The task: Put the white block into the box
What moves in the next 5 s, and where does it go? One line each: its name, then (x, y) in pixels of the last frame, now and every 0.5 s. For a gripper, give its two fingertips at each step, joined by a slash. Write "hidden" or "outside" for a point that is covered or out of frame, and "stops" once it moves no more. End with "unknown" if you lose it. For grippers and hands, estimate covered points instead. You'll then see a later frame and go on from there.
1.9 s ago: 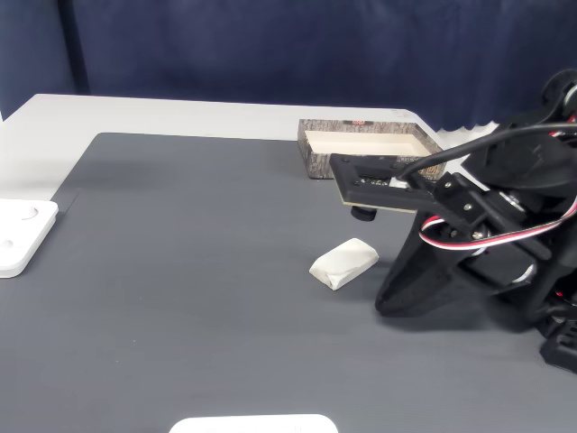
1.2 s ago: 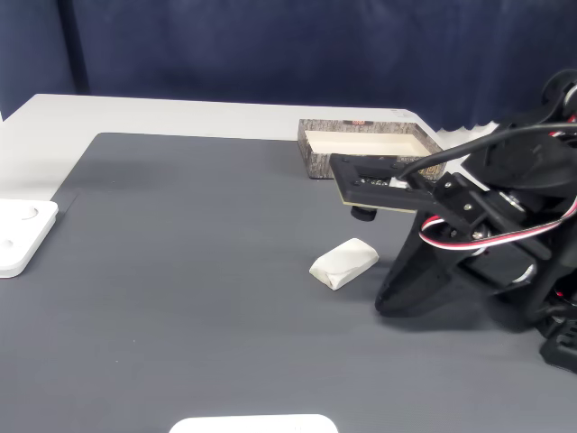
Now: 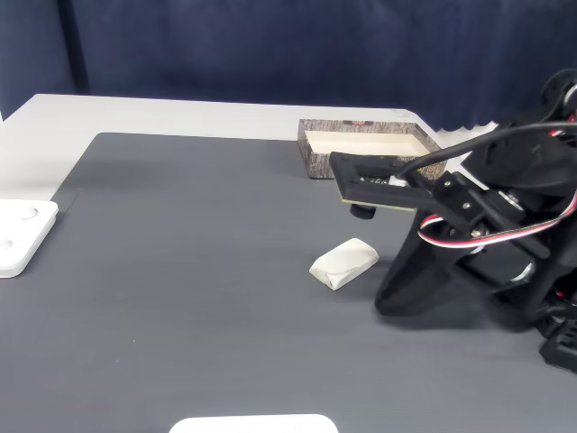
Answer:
gripper: (409, 323)/(408, 322) (417, 287)/(416, 287) (421, 257)/(421, 257) (384, 248)/(383, 248) (365, 245)/(364, 245) (357, 240)/(357, 240) (358, 241)/(357, 237) (366, 247)/(360, 225) (362, 249)/(356, 227) (359, 258)/(346, 230) (342, 253)/(331, 223)

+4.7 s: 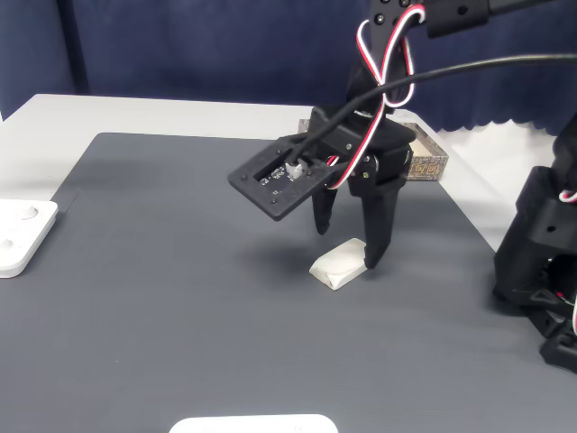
white block: (343, 263) (343, 263) (343, 263) (343, 263) (343, 263) (346, 263) (357, 251) (359, 190) (359, 124) (373, 114) (364, 131)
gripper: (346, 254)/(335, 224) (343, 254)/(332, 225) (353, 265)/(344, 239) (354, 271)/(346, 246) (357, 274)/(350, 256) (361, 275)/(354, 262) (372, 267)/(367, 255) (374, 207)/(372, 196) (363, 133)/(364, 126) (377, 120)/(383, 116) (358, 134)/(368, 131)

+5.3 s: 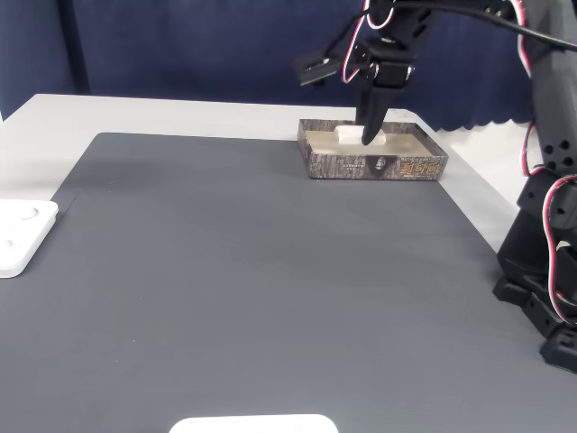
white block: (360, 135) (355, 147) (354, 147) (354, 149) (353, 152) stops
gripper: (354, 140)/(365, 138) (349, 150)/(359, 148) (348, 151)/(359, 149) (347, 151)/(367, 146) (353, 130)/(373, 125) (363, 106)/(376, 96) (383, 140)/(365, 119) (414, 204)/(398, 195) (443, 289)/(443, 289) (435, 323)/(434, 322) (398, 328)/(398, 327)

